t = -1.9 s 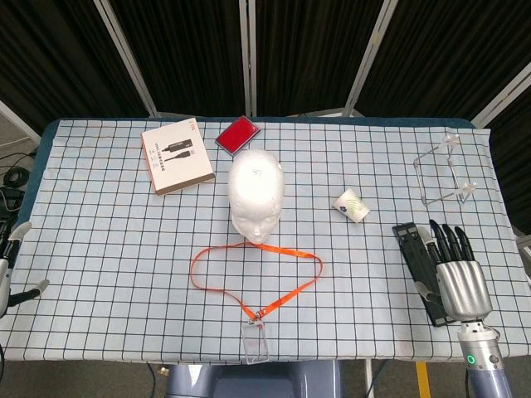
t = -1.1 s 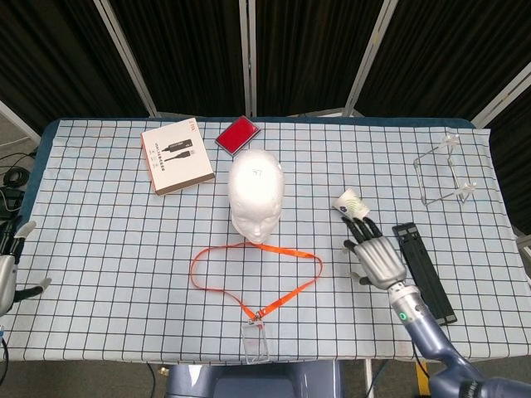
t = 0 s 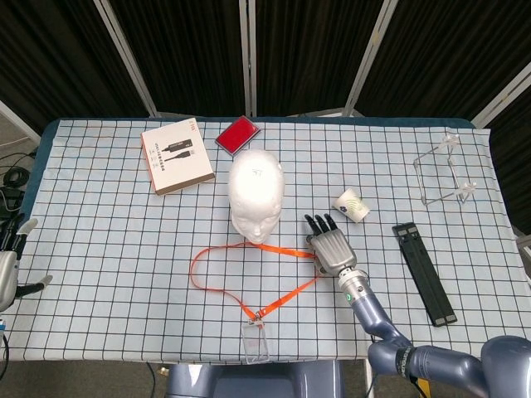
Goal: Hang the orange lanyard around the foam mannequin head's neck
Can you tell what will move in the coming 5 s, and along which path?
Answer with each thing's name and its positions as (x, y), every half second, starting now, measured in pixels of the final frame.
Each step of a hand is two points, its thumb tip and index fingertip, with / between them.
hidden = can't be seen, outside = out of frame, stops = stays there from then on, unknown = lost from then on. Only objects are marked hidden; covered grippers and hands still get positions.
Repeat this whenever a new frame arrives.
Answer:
orange lanyard with badge holder: (257, 294) (257, 294) (257, 294) (257, 294) (257, 294) (259, 294) (260, 294) (260, 296) (259, 296) (256, 290) (251, 268)
left robot hand: (51, 277)/(37, 221) (51, 277)/(37, 221) (67, 276)/(58, 224) (123, 259)/(122, 225) (179, 249)/(184, 230) (202, 252)/(206, 241) (207, 252)/(210, 248) (207, 253)/(210, 250) (204, 252)/(207, 248) (190, 244)/(193, 240) (186, 225)/(189, 223)
right robot hand: (316, 260)/(312, 251) (317, 258)/(314, 252) (317, 259)/(314, 253) (317, 259)/(315, 254) (317, 259)/(315, 254) (321, 255)/(318, 250) (325, 253)/(322, 249) (325, 254)/(323, 251) (325, 255)/(323, 252) (322, 255)/(320, 252) (312, 244)/(310, 240)

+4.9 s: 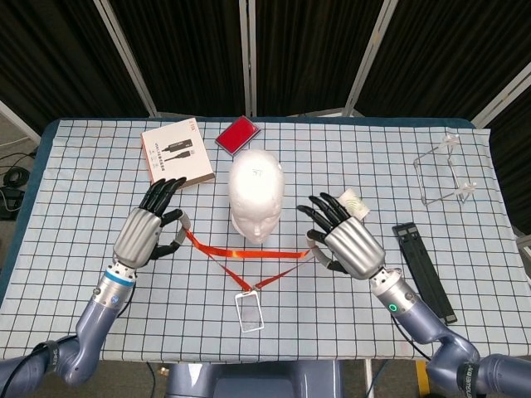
orange lanyard with badge holder: (250, 274) (257, 246) (261, 218) (264, 185) (283, 206) (287, 211) (287, 211) (287, 211) (287, 211) (287, 213) (287, 220)
left robot hand: (184, 230)/(187, 227) (194, 206)/(197, 204) (189, 182)/(192, 179) (187, 159)/(190, 156) (192, 174)/(189, 129) (170, 175)/(167, 119) (111, 206)/(105, 145) (67, 253)/(54, 194) (51, 260)/(36, 200) stops
right robot hand: (314, 250)/(311, 246) (308, 220)/(305, 216) (320, 180)/(319, 176) (336, 148)/(336, 143) (345, 163)/(351, 112) (376, 152)/(374, 111) (399, 196)/(382, 163) (357, 242)/(334, 214) (323, 254)/(299, 233) (316, 261)/(295, 244) (316, 274)/(299, 259)

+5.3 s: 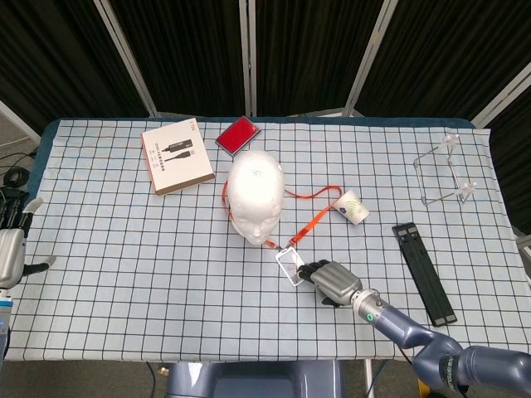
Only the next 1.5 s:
orange lanyard with badge holder: (287, 227) (285, 239) (284, 248) (284, 248)
right robot hand: (316, 288)/(300, 274) (318, 312)/(299, 297) (319, 324)/(299, 311) (373, 294)/(344, 266)

